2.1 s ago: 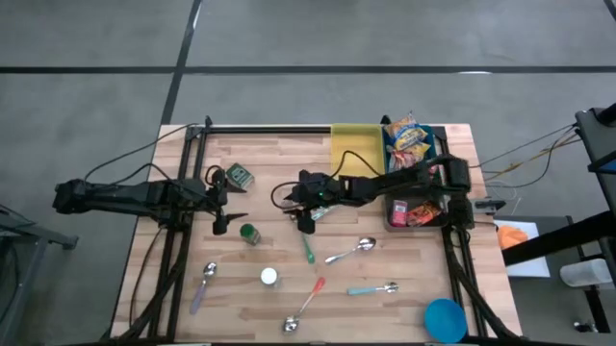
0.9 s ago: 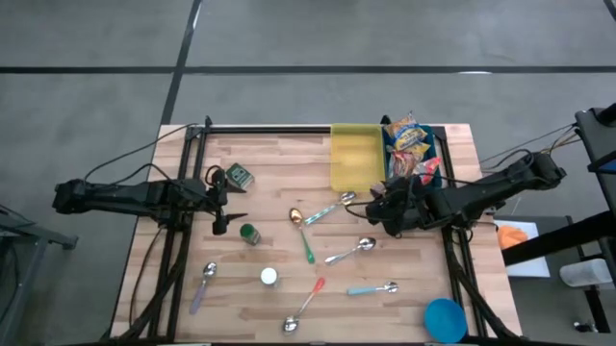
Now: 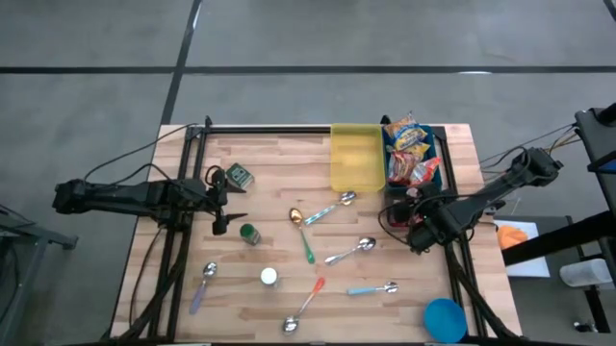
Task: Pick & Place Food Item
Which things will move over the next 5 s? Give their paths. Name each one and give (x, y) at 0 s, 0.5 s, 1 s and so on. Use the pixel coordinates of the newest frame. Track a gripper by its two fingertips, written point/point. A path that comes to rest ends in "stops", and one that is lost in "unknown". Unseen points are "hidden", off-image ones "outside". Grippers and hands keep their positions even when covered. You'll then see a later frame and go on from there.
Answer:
pink spice jar: (411, 194) (409, 195) (401, 192) (394, 197) (392, 199) stops
robot's right gripper: (406, 194)/(416, 192) (404, 195)/(414, 192) (396, 187)/(407, 185) (389, 194)/(399, 192) (385, 198)/(396, 197) (384, 199)/(399, 197) (385, 197)/(402, 195) (379, 191)/(396, 186) (345, 196)/(358, 182) (332, 206)/(335, 187) (321, 220)/(321, 201)

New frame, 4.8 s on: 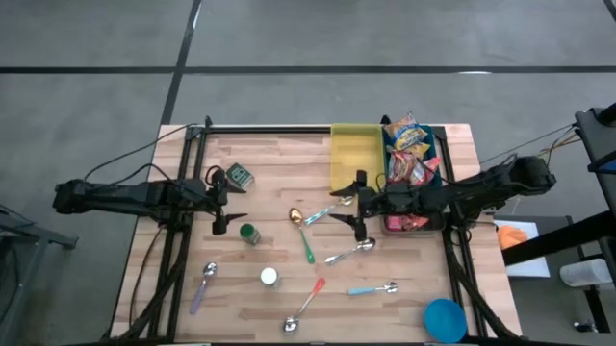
robot's right gripper: (328, 214)/(329, 195) (312, 224)/(312, 205) (300, 245)/(297, 225) (278, 270)/(274, 251) (274, 286)/(268, 261) (273, 285)/(267, 259) (268, 288)/(264, 263) (263, 291)/(258, 266) (263, 287)/(260, 270) stops

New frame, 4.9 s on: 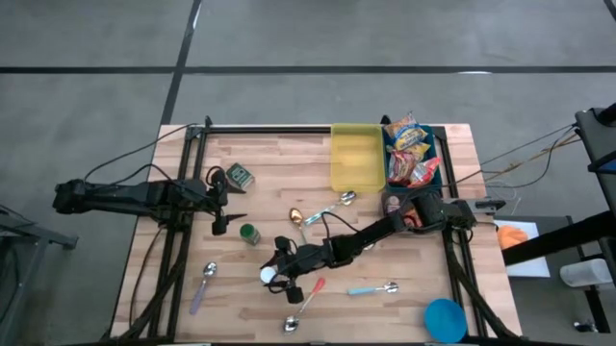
white-capped spice bottle: (269, 277) (269, 277) (269, 277) (270, 276) (273, 269) (298, 246) (341, 224) (377, 210) (397, 202) (409, 195) (416, 192)
robot's right gripper: (263, 286)/(260, 271) (263, 286)/(260, 271) (263, 285)/(260, 272) (262, 285)/(260, 271) (264, 278)/(262, 264) (284, 253)/(286, 238) (334, 222)/(342, 211) (368, 211)/(376, 201) (396, 199)/(406, 191) (409, 189)/(421, 186) (408, 190)/(421, 187)

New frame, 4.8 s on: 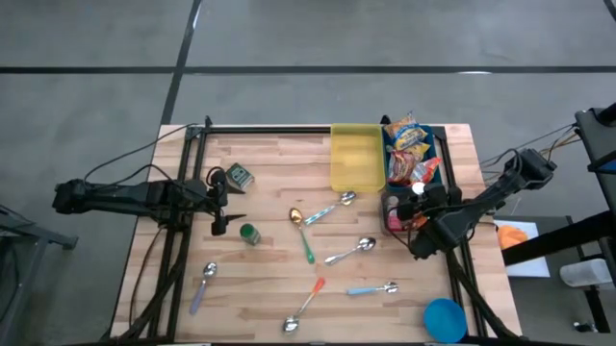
white-capped spice bottle: (417, 191) (414, 194) (412, 197) (409, 200) stops
robot's right gripper: (409, 188)/(421, 185) (407, 192)/(419, 189) (404, 193)/(417, 191) (403, 195)/(416, 194) (401, 196)/(414, 195) (401, 196)/(415, 195) (399, 196)/(417, 195) (390, 195)/(409, 191) (356, 202)/(372, 190) (321, 209)/(332, 192) (320, 195)/(326, 177)

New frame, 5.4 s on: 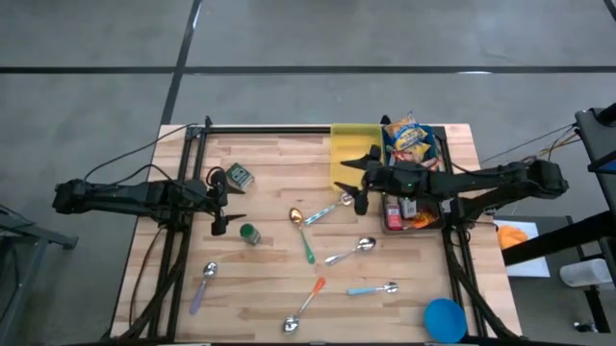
robot's left gripper: (245, 194)/(246, 215) (245, 194)/(246, 215) (245, 194)/(246, 215) (245, 194)/(246, 215) (246, 191)/(247, 213) (249, 194)/(251, 213) (242, 199)/(252, 216) (234, 209)/(249, 223) (238, 218)/(252, 233) (243, 220)/(256, 236) (242, 224)/(258, 237)
robot's right gripper: (334, 182)/(340, 164) (351, 181)/(356, 163) stops

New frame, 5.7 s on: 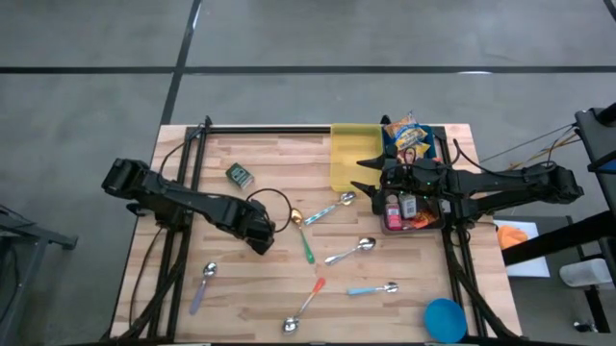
green-capped spice bottle: hidden hidden hidden (299, 222) (323, 224) (343, 222) hidden hidden hidden hidden hidden
robot's left gripper: (247, 227)/(255, 235) (247, 227)/(255, 235) (264, 224)/(271, 233) (295, 212)/(301, 222) (320, 216)/(324, 227) (337, 216)/(341, 227) (336, 219)/(341, 229) (335, 219)/(341, 231) stops

